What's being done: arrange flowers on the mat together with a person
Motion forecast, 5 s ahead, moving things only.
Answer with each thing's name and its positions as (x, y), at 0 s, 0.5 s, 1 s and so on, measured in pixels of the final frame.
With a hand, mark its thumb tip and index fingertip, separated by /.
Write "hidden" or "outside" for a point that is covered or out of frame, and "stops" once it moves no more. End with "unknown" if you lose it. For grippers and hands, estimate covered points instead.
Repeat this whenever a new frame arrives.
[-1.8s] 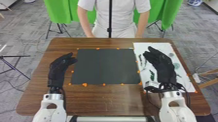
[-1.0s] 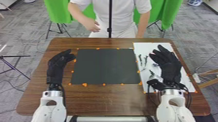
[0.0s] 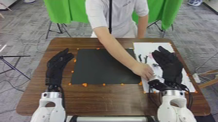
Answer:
leafy green sprig: (153, 77) (119, 75) (84, 74) stops
branched stem with light green buds: hidden hidden hidden hidden hidden (179, 82) (179, 82) (179, 82) (179, 82) (173, 71) (141, 57)
right robot hand: (152, 53)/(159, 47) (152, 53)/(158, 47) (152, 52)/(158, 46) (152, 52)/(158, 46) (153, 52)/(158, 46) (169, 60)/(175, 56) (176, 69)/(185, 65) (178, 77)/(187, 73) (179, 80)/(186, 77) (173, 70)/(180, 68) (141, 55)/(147, 53)
human hand on the left: (151, 70)/(153, 75) (119, 68)/(119, 73) (87, 66)/(85, 72) (87, 55)/(84, 59) (91, 34)/(90, 37) outside outside outside outside outside outside

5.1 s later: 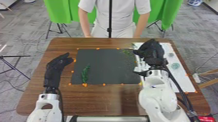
branched stem with light green buds: (134, 55) (107, 64) (98, 72) (98, 74) (99, 75) stops
left robot hand: (74, 60)/(69, 53) (74, 60)/(69, 54) (75, 60)/(71, 53) (75, 60)/(72, 53) (76, 59)/(73, 53) (76, 59)/(73, 53) (76, 60)/(72, 53) (75, 60)/(71, 54) (74, 61)/(70, 54) (74, 60)/(69, 54) (72, 60)/(67, 54)
right robot hand: (134, 52)/(140, 50) (109, 63)/(115, 60) (100, 70)/(105, 66) (98, 71)/(104, 67) (96, 71)/(104, 66) (96, 66)/(107, 61) (134, 50)/(133, 43) (162, 54)/(170, 44) (159, 62)/(168, 52) (157, 63)/(166, 54) (156, 63)/(165, 54)
human hand on the left: outside outside outside outside outside outside outside outside outside (101, 33)/(102, 38) (133, 54)/(135, 58)

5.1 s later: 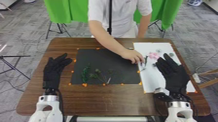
forked dark green sprig: (143, 62) (126, 70) (122, 73) (122, 74) (122, 74) (122, 74) (122, 74) (122, 74) (122, 74) (122, 74) hidden
left robot hand: (72, 60)/(67, 54) (67, 60)/(62, 54) (66, 60)/(61, 54) (67, 61)/(61, 54) (67, 61)/(62, 54) (67, 61)/(62, 54) (67, 61)/(62, 54) (68, 61)/(62, 54) (68, 61)/(63, 54) (68, 61)/(63, 54) (65, 62)/(60, 56)
right robot hand: (156, 63)/(165, 54) (156, 63)/(165, 54) (155, 64)/(164, 55) (155, 64)/(164, 55) (156, 64)/(164, 54) (160, 63)/(165, 51) (156, 60)/(160, 52) (156, 62)/(160, 56) (152, 66)/(156, 61) (153, 67)/(154, 62) (130, 65)/(129, 60)
human hand on the left: (141, 59)/(143, 63) (126, 67)/(126, 71) (122, 69)/(121, 74) (101, 38)/(100, 43) outside outside outside outside outside outside outside

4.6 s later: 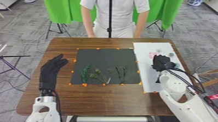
blue-purple flower: (155, 66) hidden hidden hidden hidden hidden hidden hidden (81, 77) stops
left robot hand: (68, 61)/(63, 54) (64, 63)/(60, 56) (61, 65)/(56, 58) (59, 66)/(54, 60) (59, 65)/(55, 59) (60, 64)/(57, 59) (60, 63)/(57, 58) (60, 65)/(56, 59) (60, 66)/(55, 59) (63, 65)/(58, 59) (65, 64)/(59, 58)
right robot hand: (153, 67)/(154, 62) (124, 64)/(123, 59) (96, 62)/(92, 56) (73, 61)/(68, 54) (74, 65)/(69, 57) (74, 69)/(71, 61) (79, 66)/(76, 57) (102, 36)/(99, 26) (128, 17)/(128, 6) (160, 45)/(173, 33) (156, 60)/(164, 51)

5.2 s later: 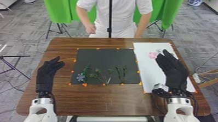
peach flower: hidden hidden hidden (130, 54) (87, 58) (88, 61) stops
round teal flower: hidden hidden hidden hidden hidden hidden hidden (175, 66) (175, 66) (175, 66) (174, 61)
right robot hand: (156, 59)/(164, 50) (155, 60)/(162, 51) (154, 60)/(161, 52) (154, 60)/(161, 53) (154, 60)/(161, 53) (154, 60)/(161, 53) (155, 60)/(162, 52) (185, 50)/(189, 41) (176, 60)/(182, 52) (172, 66)/(176, 61) (171, 62)/(174, 57)
human hand on the left: (96, 29)/(95, 33) (137, 50)/(137, 54) (159, 59)/(160, 62) (129, 52)/(129, 55) (87, 55)/(86, 58) (89, 58)/(83, 62) (98, 29)/(97, 33) outside outside outside outside

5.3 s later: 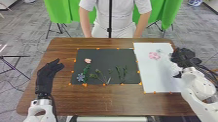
round teal flower: (173, 58) hidden (92, 65) (92, 67) (94, 70) (95, 71) stops
left robot hand: (64, 66)/(59, 59) (64, 66)/(60, 59) (66, 64)/(61, 58) (66, 64)/(62, 58) (67, 64)/(62, 58) stops
right robot hand: (171, 60)/(172, 55) (130, 44)/(129, 38) (91, 66)/(87, 60) (91, 69)/(87, 62) (93, 71)/(90, 65) (95, 73)/(91, 66) (95, 73)/(91, 66) (112, 61)/(111, 52) (139, 42)/(143, 30) (152, 40)/(159, 28) (155, 49)/(165, 38)

